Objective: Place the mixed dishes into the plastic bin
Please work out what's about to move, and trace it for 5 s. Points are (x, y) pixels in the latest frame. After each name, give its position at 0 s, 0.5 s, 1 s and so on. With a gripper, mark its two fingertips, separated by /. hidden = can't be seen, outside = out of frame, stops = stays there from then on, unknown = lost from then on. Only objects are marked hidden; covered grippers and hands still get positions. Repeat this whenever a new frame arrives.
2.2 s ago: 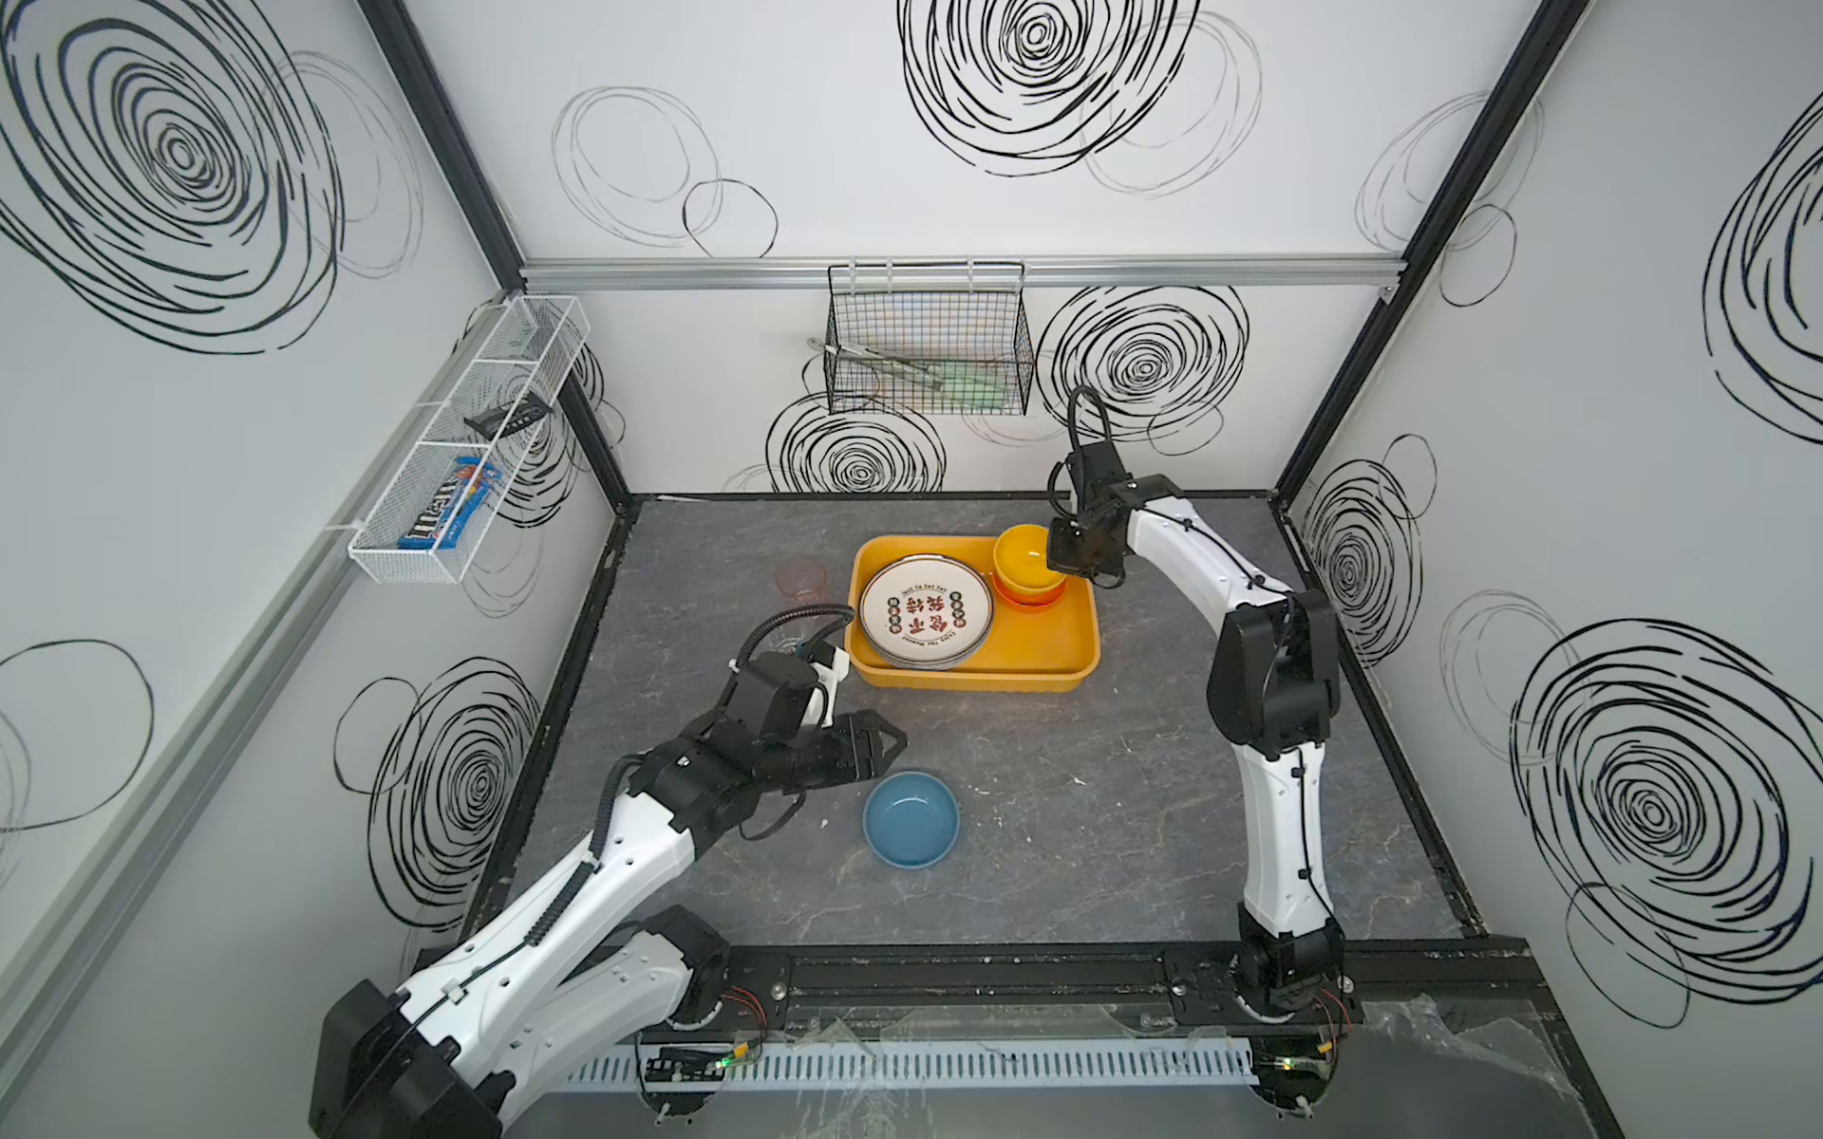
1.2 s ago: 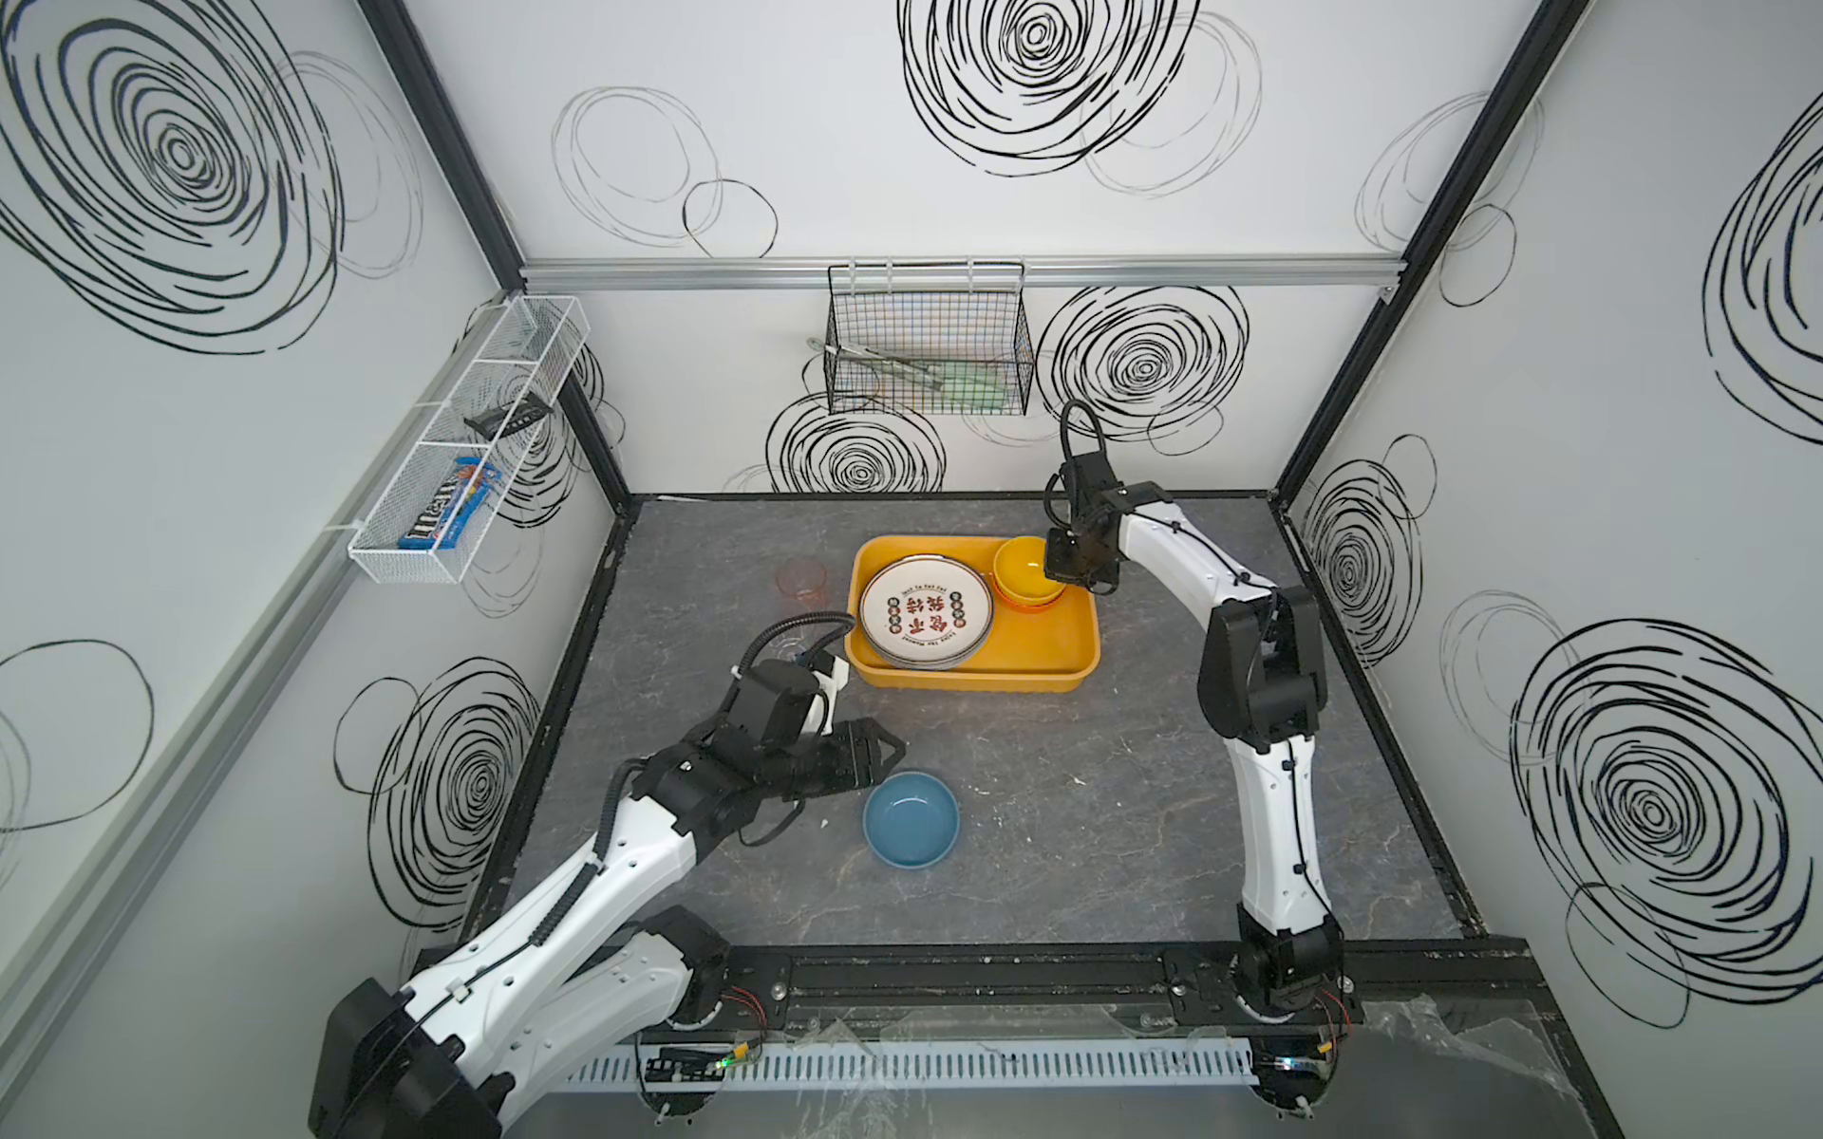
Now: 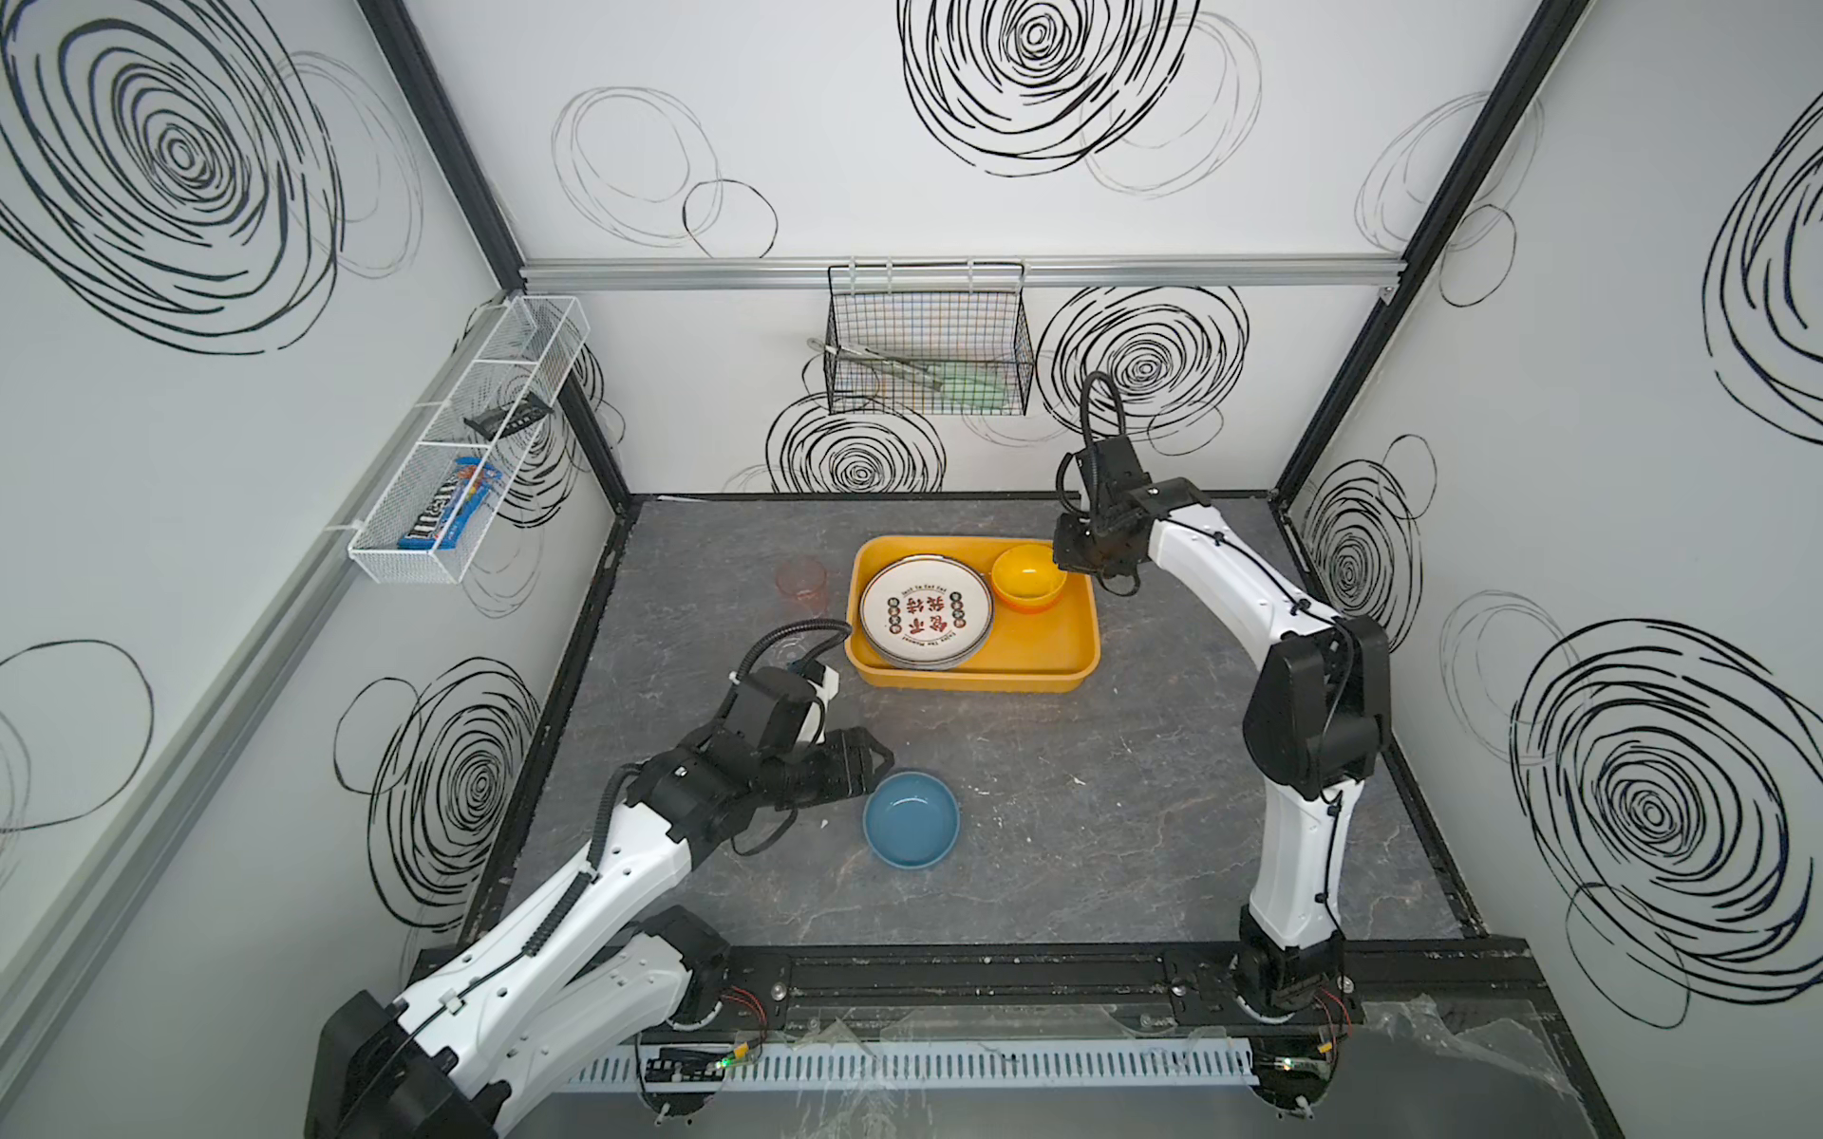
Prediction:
blue bowl: (911, 820) (911, 820) (911, 820) (911, 820) (911, 820) (909, 825) (918, 800) (926, 770) (930, 747) (933, 737) (938, 730)
robot's left gripper: (864, 769)/(900, 759) (862, 779)/(898, 770) (865, 809)/(902, 802) (872, 827)/(902, 822) (880, 831)/(897, 828) (885, 829)/(891, 829) (893, 803)/(896, 803) (899, 770)/(902, 770) (899, 745)/(902, 744) (901, 736)/(904, 736) (899, 730)/(904, 730)
robot's right gripper: (1059, 557)/(1078, 561) (1035, 610)/(1053, 614) (1011, 687)/(1027, 687) (990, 752)/(1004, 750) (988, 767)/(1001, 765) (987, 771)/(1001, 769) (990, 755)/(1006, 752) (985, 709)/(1006, 704) (969, 710)/(991, 704) (958, 714)/(975, 711) (965, 707)/(974, 706)

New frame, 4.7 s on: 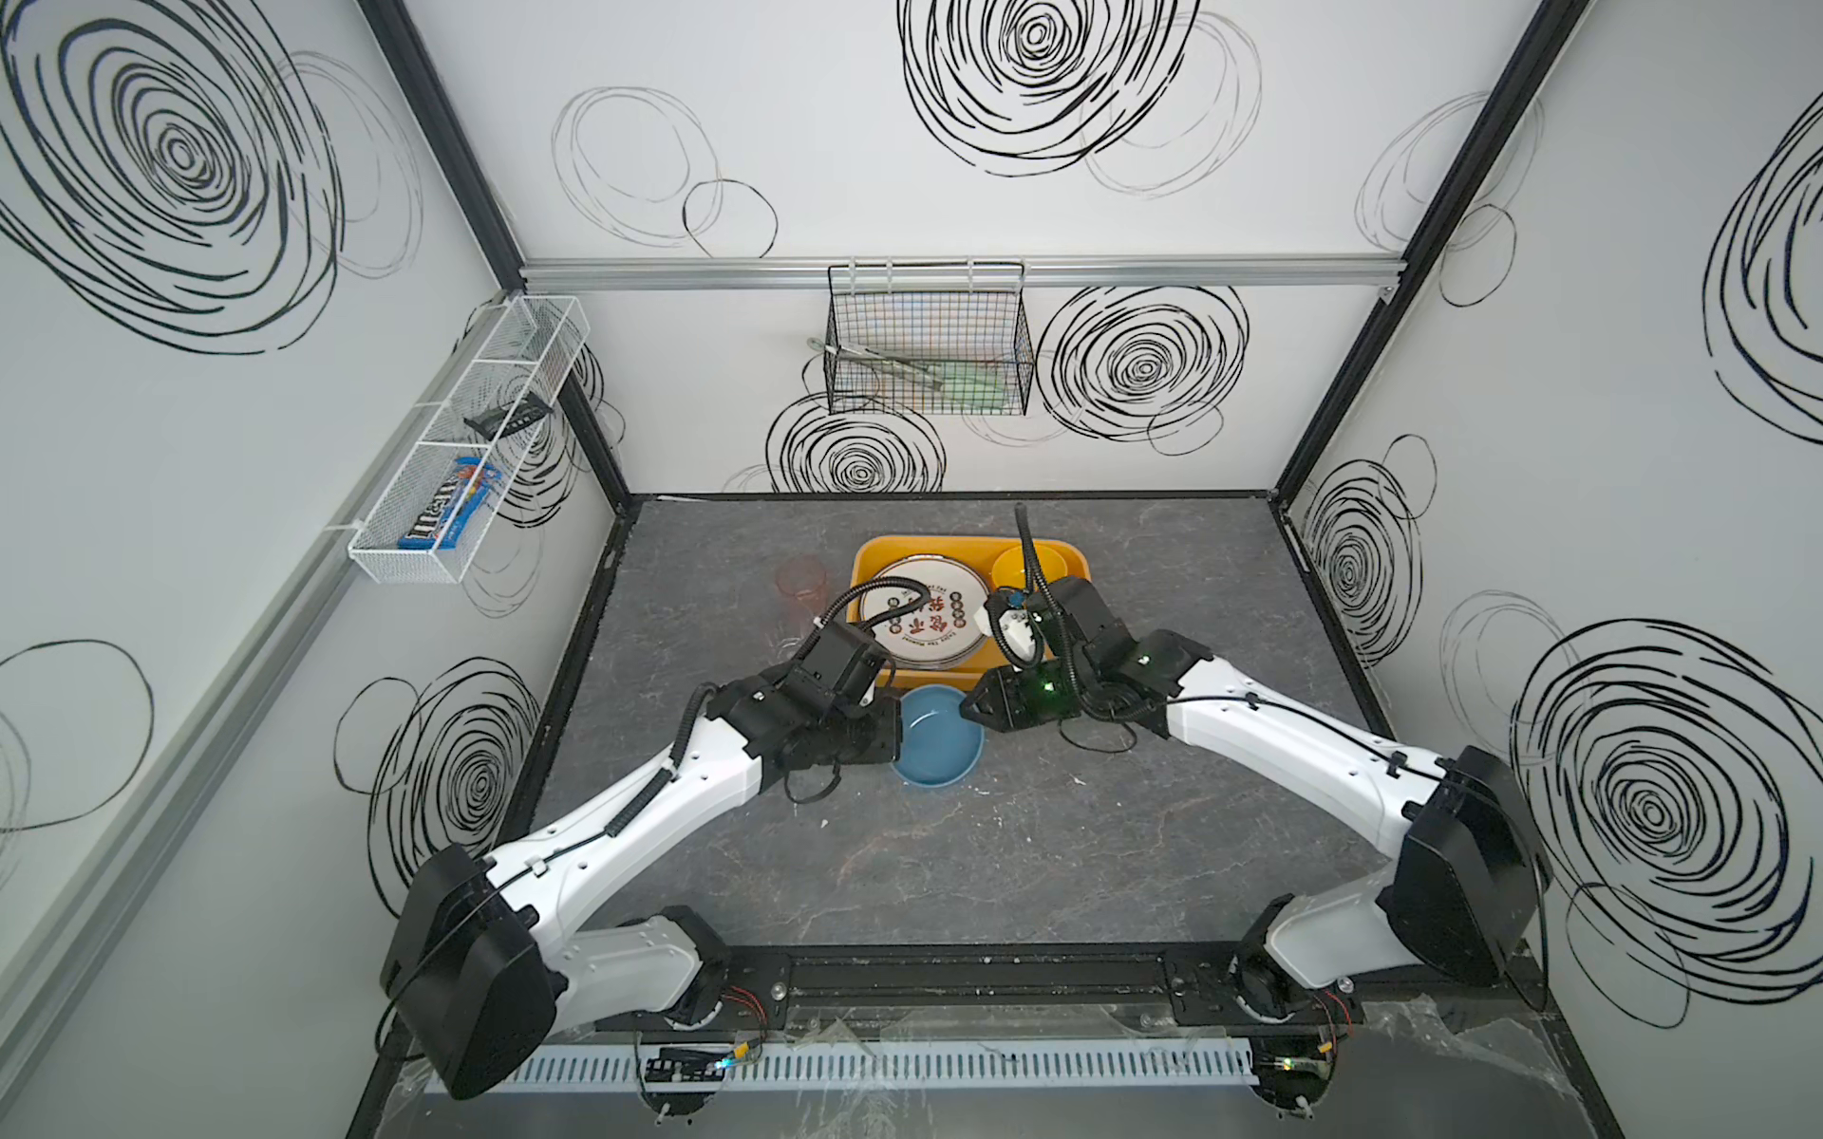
blue bowl: (934, 735) (940, 727) (951, 702) (966, 663) (1000, 601) (1023, 561) stops
robot's left gripper: (900, 734)/(904, 733) (900, 722)/(909, 721) (891, 707)/(916, 703) (867, 720)/(900, 713) (856, 735)/(891, 726) (854, 742)/(889, 733) (854, 744)/(889, 735) (857, 745)/(892, 736) (857, 748)/(891, 738) (854, 746)/(888, 735) (831, 740)/(867, 727)
robot's right gripper: (962, 710)/(973, 708) (970, 707)/(978, 705) (982, 687)/(987, 686) (1004, 650)/(1008, 649) (1041, 593)/(1045, 593) (1064, 555)/(1069, 555) (1076, 552)/(1081, 552) (1069, 553)/(1073, 553) (1068, 558)/(1072, 559) (1061, 559)/(1078, 561) (1062, 534)/(1085, 537)

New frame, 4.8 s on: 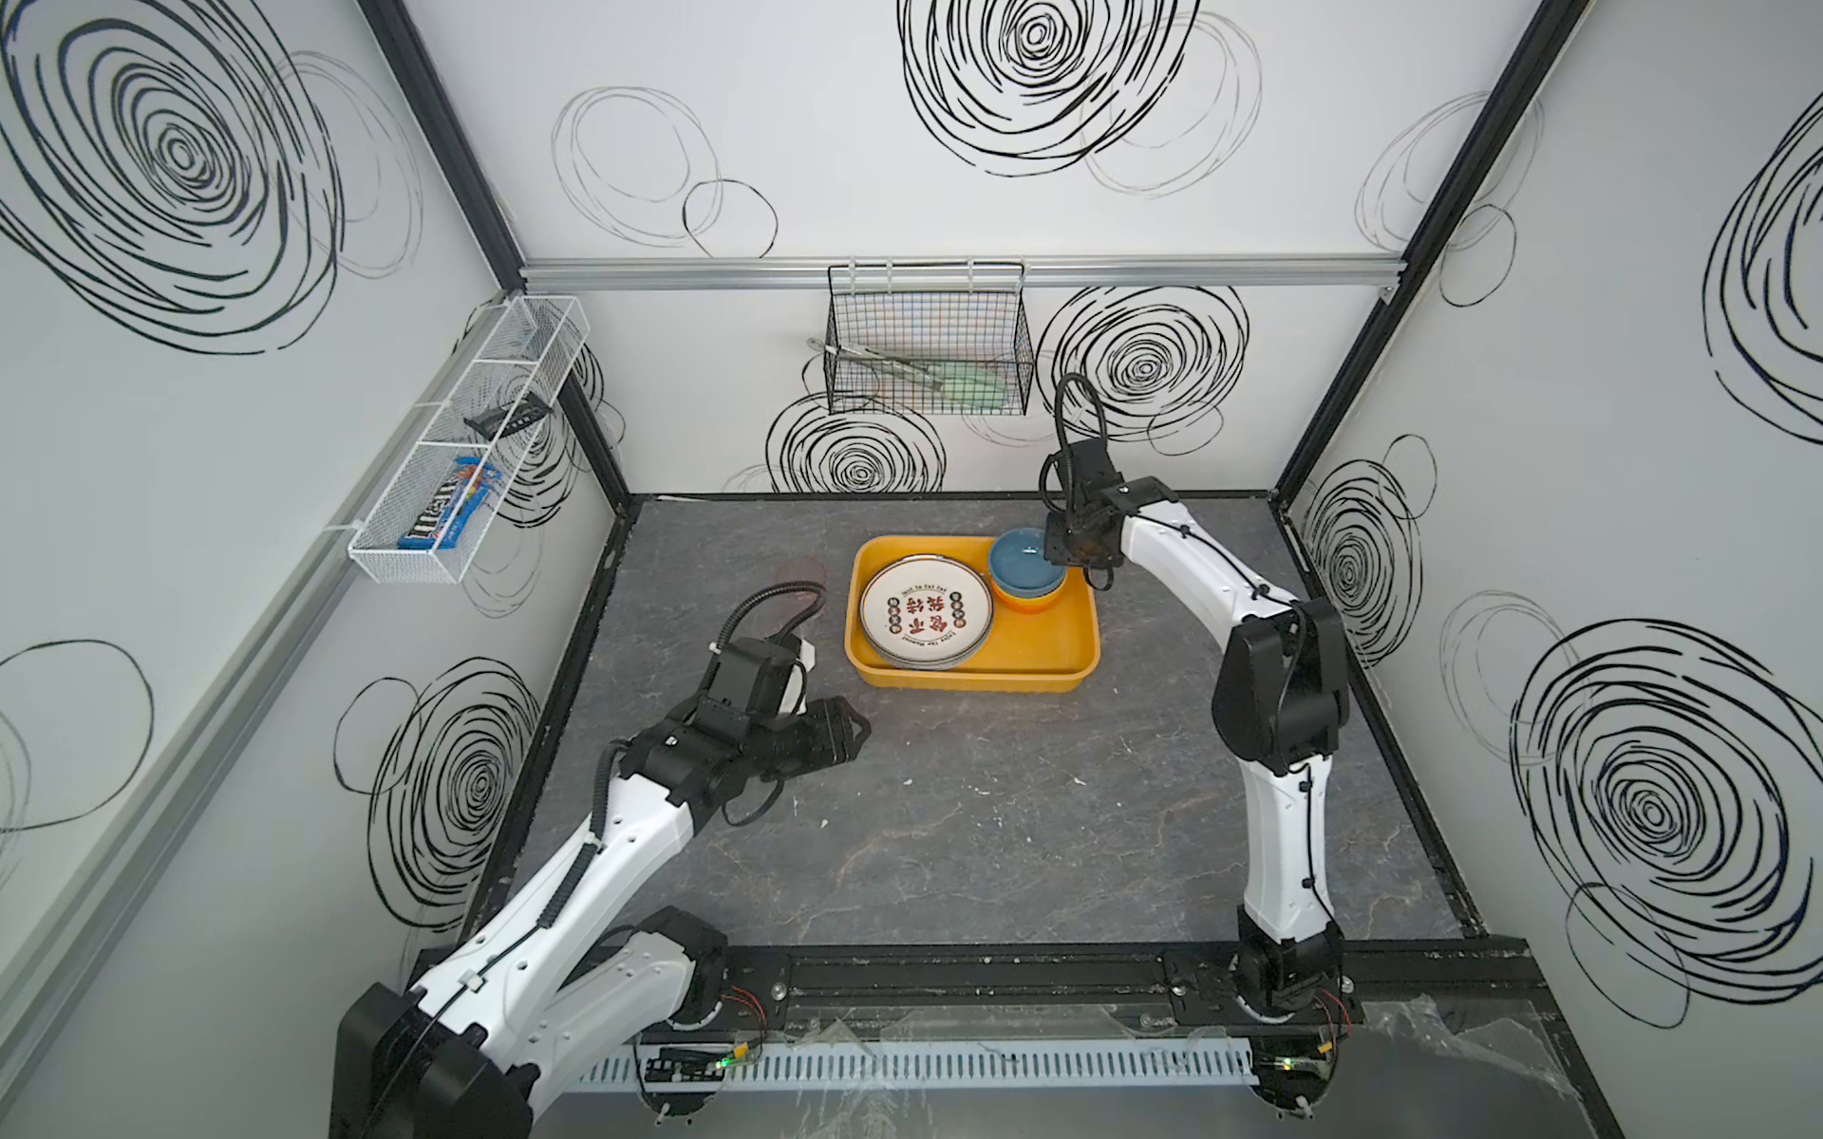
clear faceted glass: hidden (789, 658) (789, 658) (789, 658) (789, 658) (789, 658) (789, 658) (788, 654) (795, 637) (861, 645) (908, 655)
robot's left gripper: (841, 740)/(876, 727) (819, 734)/(856, 719) (791, 704)/(827, 685) (762, 680)/(796, 658) (747, 652)/(776, 630) (758, 651)/(778, 635) (767, 651)/(775, 645) (764, 663)/(766, 661) (764, 656)/(767, 654) (838, 653)/(841, 652) (889, 666)/(893, 665)
robot's right gripper: (1061, 549)/(1082, 551) (1056, 548)/(1081, 551) (1028, 587)/(1055, 589) (961, 626)/(991, 621) (933, 665)/(960, 654) (944, 681)/(972, 669) (945, 678)/(972, 667) (946, 677)/(973, 665) (945, 645)/(976, 636) (924, 632)/(958, 623) (916, 636)/(951, 628)

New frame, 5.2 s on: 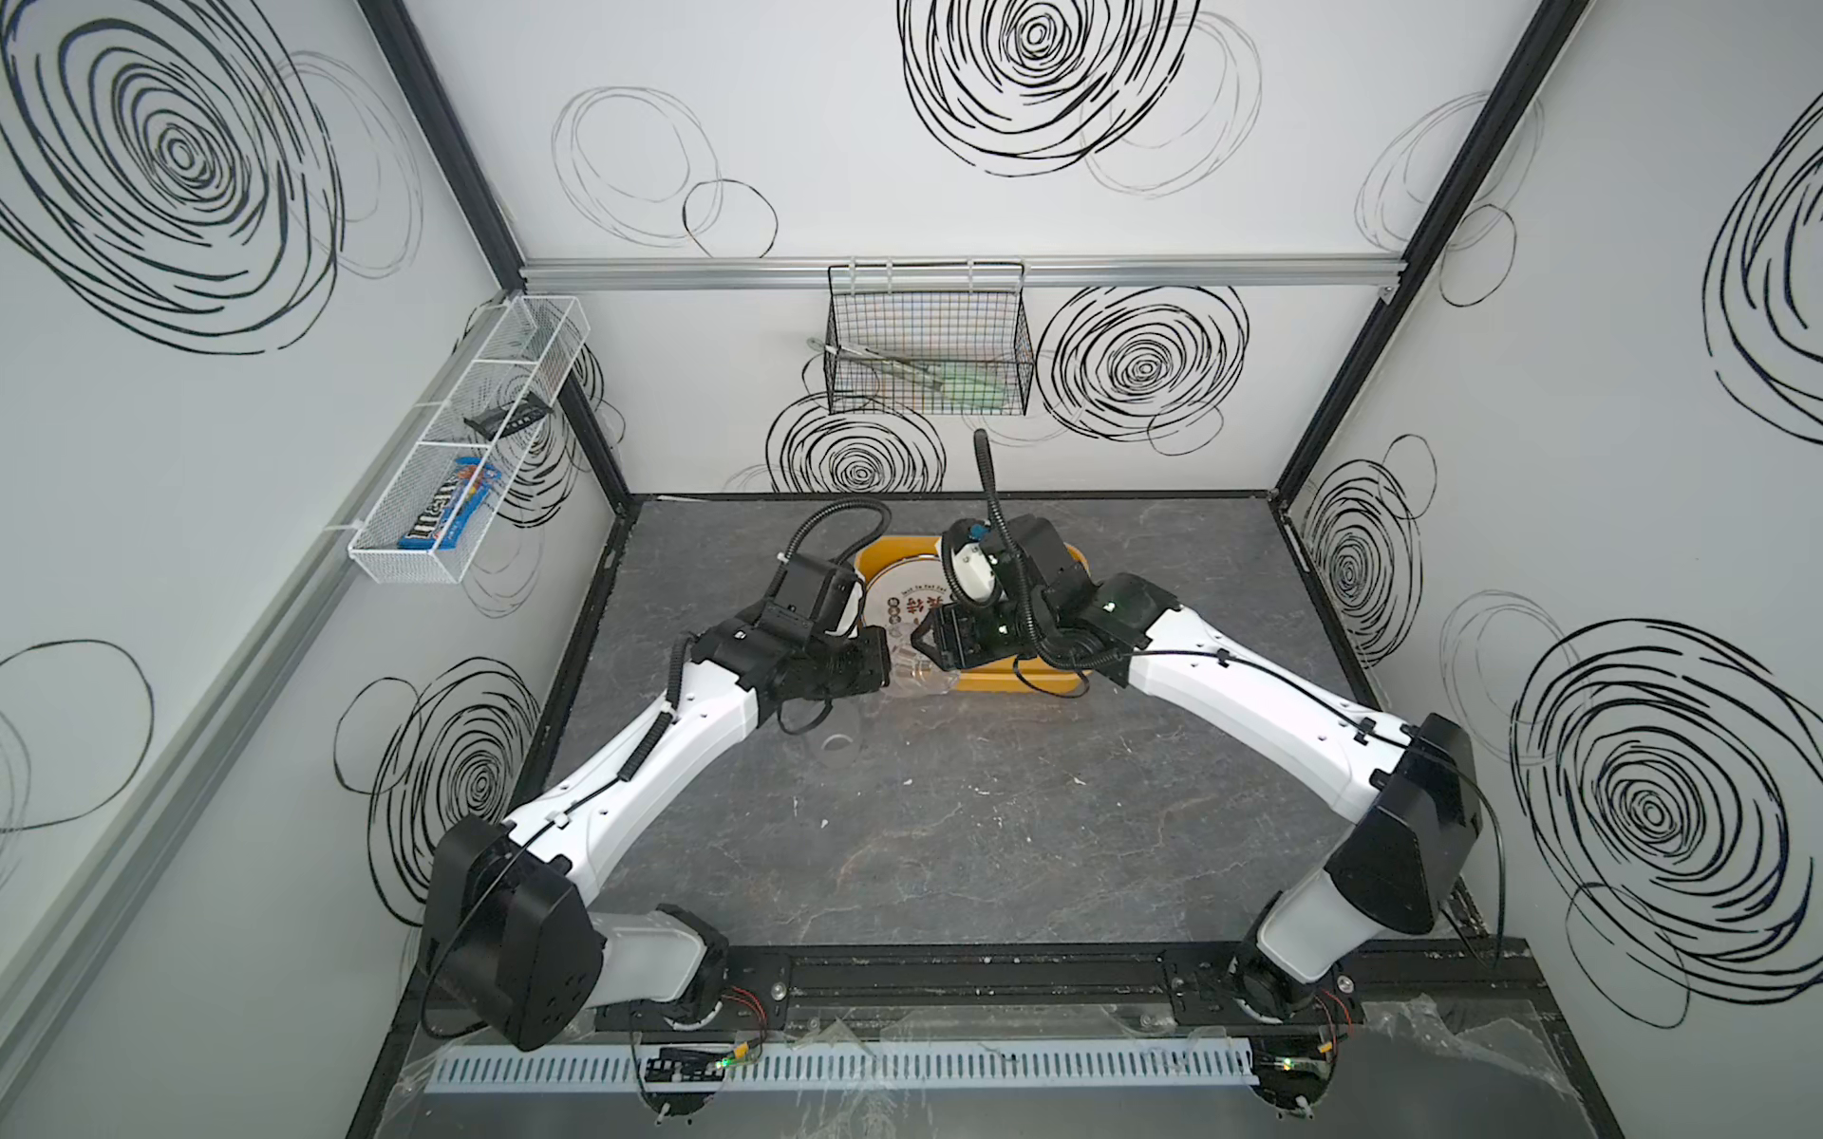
clear faceted glass: (917, 658) (920, 659) (927, 663) (960, 648) (998, 629) (1037, 609) (1040, 639) stops
robot's left gripper: (892, 664)/(896, 663) (892, 659)/(899, 658) (899, 649)/(917, 644) (895, 644)/(922, 636) (873, 663)/(903, 652) (852, 678)/(882, 665) (841, 687)/(870, 673) (828, 694)/(857, 680) (820, 700)/(849, 685) (815, 704)/(844, 688) (800, 728)/(830, 711)
robot's right gripper: (912, 641)/(948, 633) (928, 637)/(943, 633) (957, 635)/(960, 634) (996, 614)/(999, 613) (1051, 599)/(1054, 599) (1074, 598)/(1077, 598) (1074, 620)/(1076, 620) (1072, 627)/(1075, 627) (1071, 630)/(1074, 630) (1060, 628)/(1080, 629) (1060, 598)/(1085, 601)

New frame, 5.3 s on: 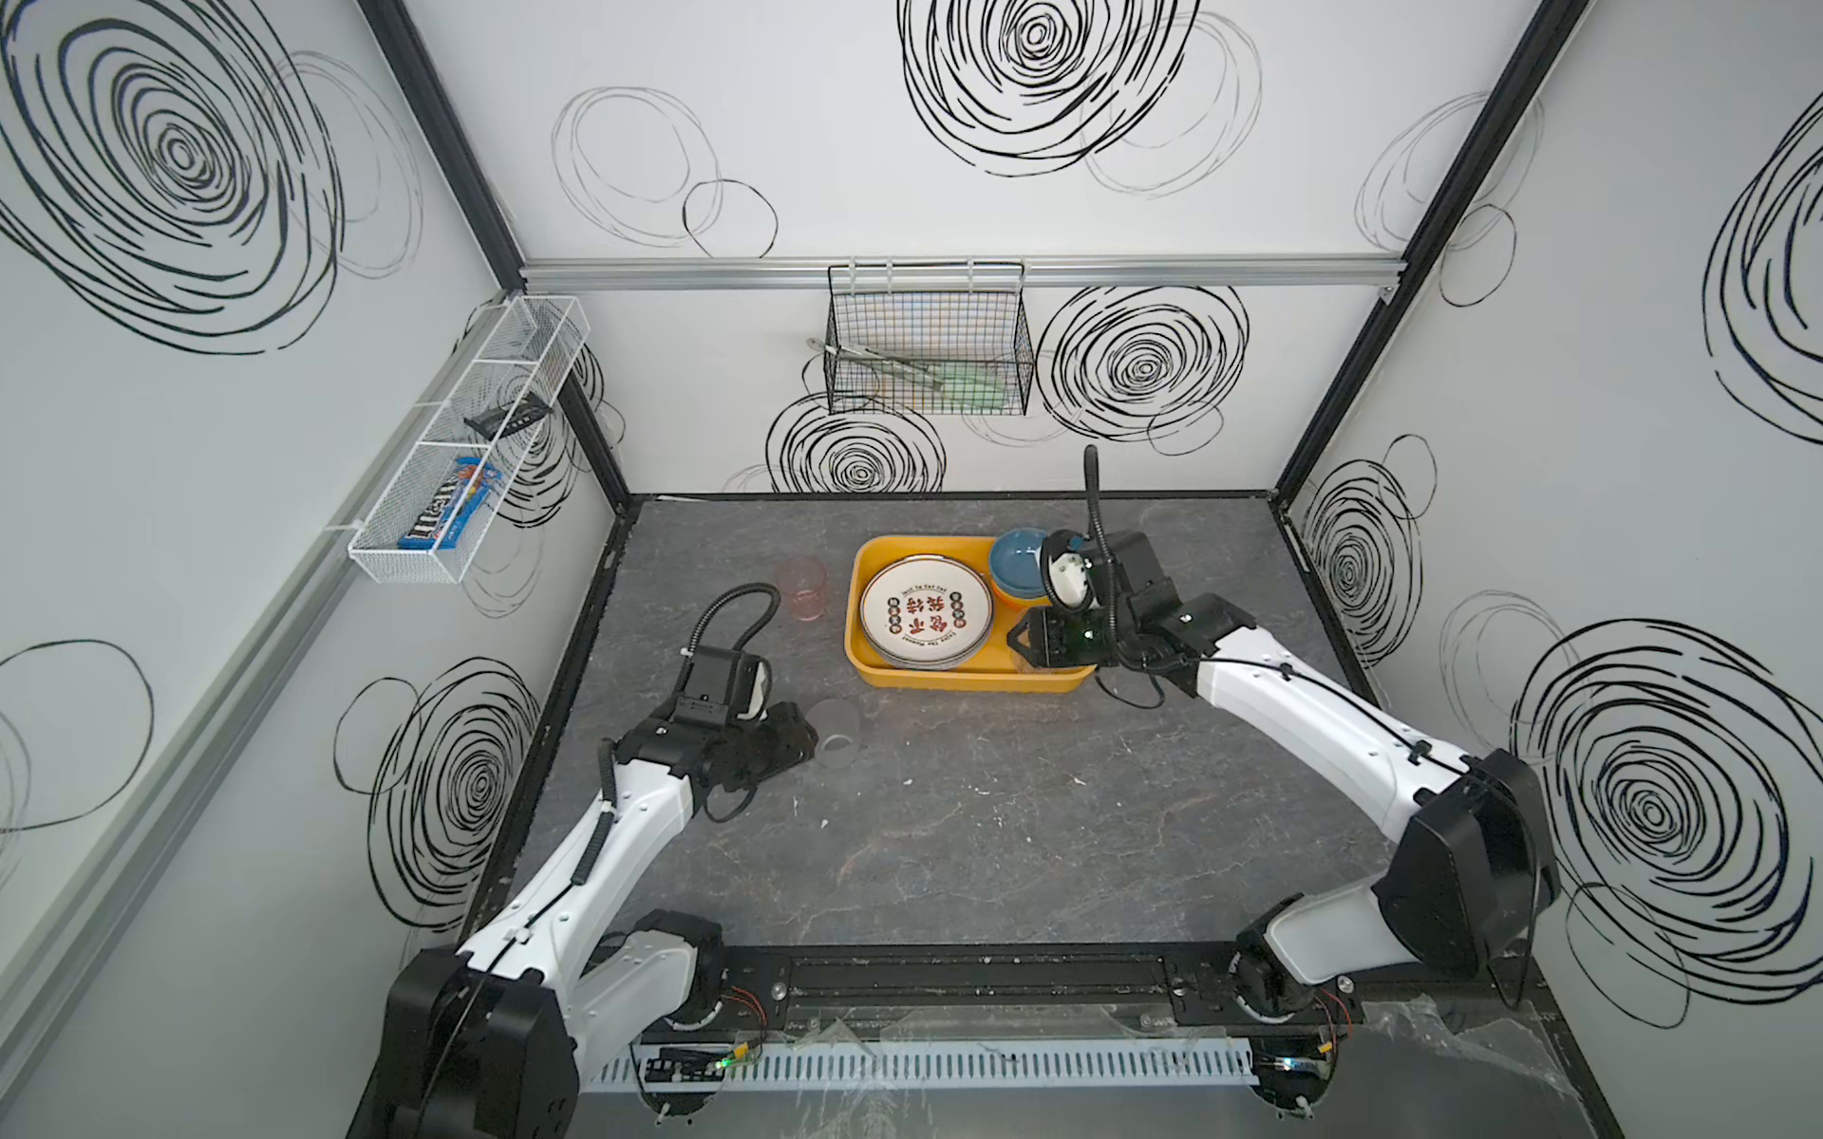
frosted translucent cup: (835, 726) (835, 726) (834, 726) (838, 723) (860, 713) (883, 702) (889, 700) (896, 699) (929, 676) (988, 631) (1045, 594)
robot's left gripper: (793, 750)/(824, 734) (802, 740)/(826, 726) (815, 737)/(825, 731) (818, 739)/(821, 737) (849, 719)/(852, 718) (867, 714)/(869, 713) (868, 710)/(873, 708) (868, 694)/(884, 689) stops
robot's right gripper: (1008, 640)/(1032, 638) (941, 712)/(960, 702) (933, 724)/(952, 715) (928, 720)/(948, 711) (909, 687)/(936, 679) (893, 694)/(921, 685) (894, 693)/(912, 688) (915, 692)/(921, 690) (949, 671)/(952, 670) (1018, 618)/(1022, 618) (1078, 586)/(1082, 586)

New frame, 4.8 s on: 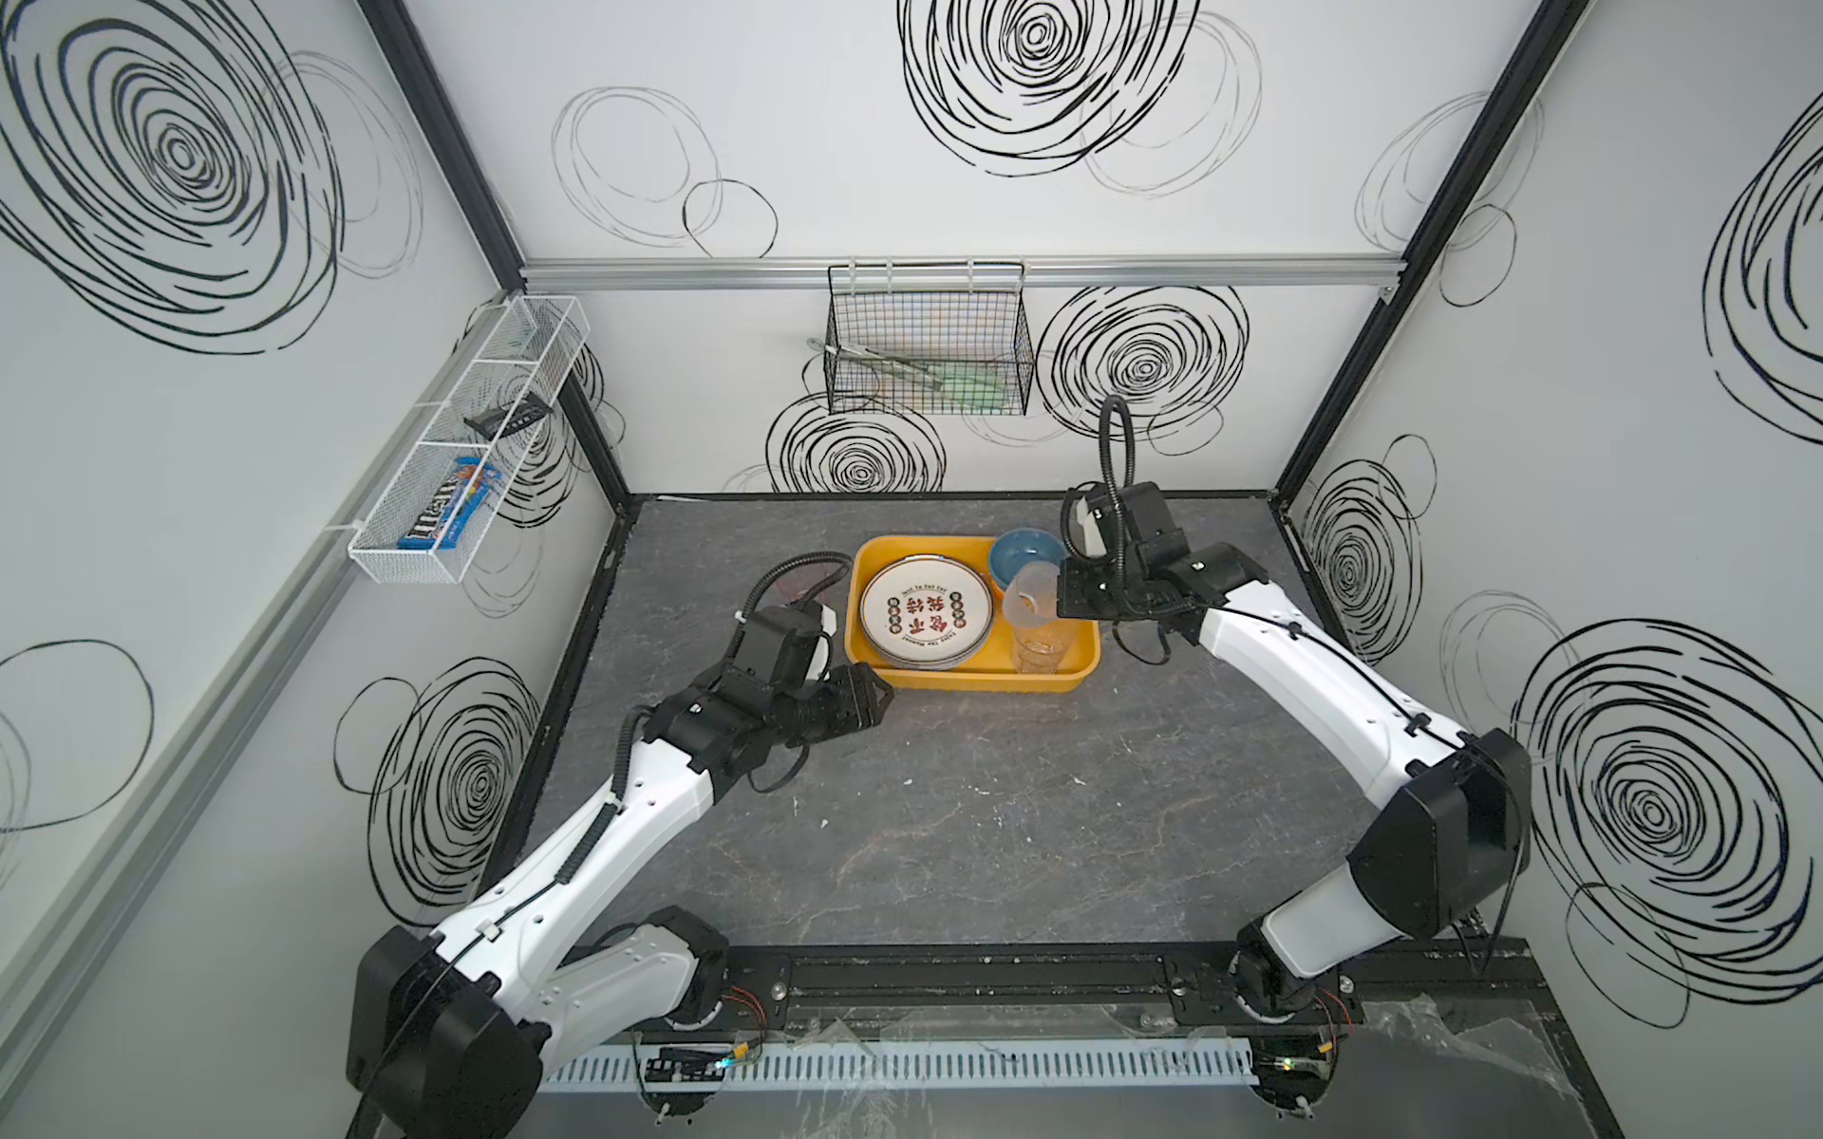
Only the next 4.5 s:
frosted translucent cup: (1034, 598) (1045, 606) (1045, 622) (1044, 632) (1043, 635) (1043, 635) (1043, 635) hidden hidden hidden
robot's left gripper: (862, 703)/(897, 691) (861, 706)/(896, 693) (858, 710)/(893, 697) (856, 713)/(891, 699) (856, 715)/(891, 701) (848, 710)/(882, 695) (814, 683)/(847, 665) (784, 656)/(813, 636) (772, 622)/(797, 601) (777, 588)/(798, 568)
robot's right gripper: (1064, 590)/(1068, 590) (1082, 592)/(1086, 593) (1079, 614)/(1082, 615) (1075, 622)/(1078, 622) (1068, 623)/(1081, 625) (1067, 609)/(1087, 612) (1048, 607)/(1073, 610) (974, 641)/(1000, 638) (933, 659)/(962, 648) (929, 661)/(957, 649)

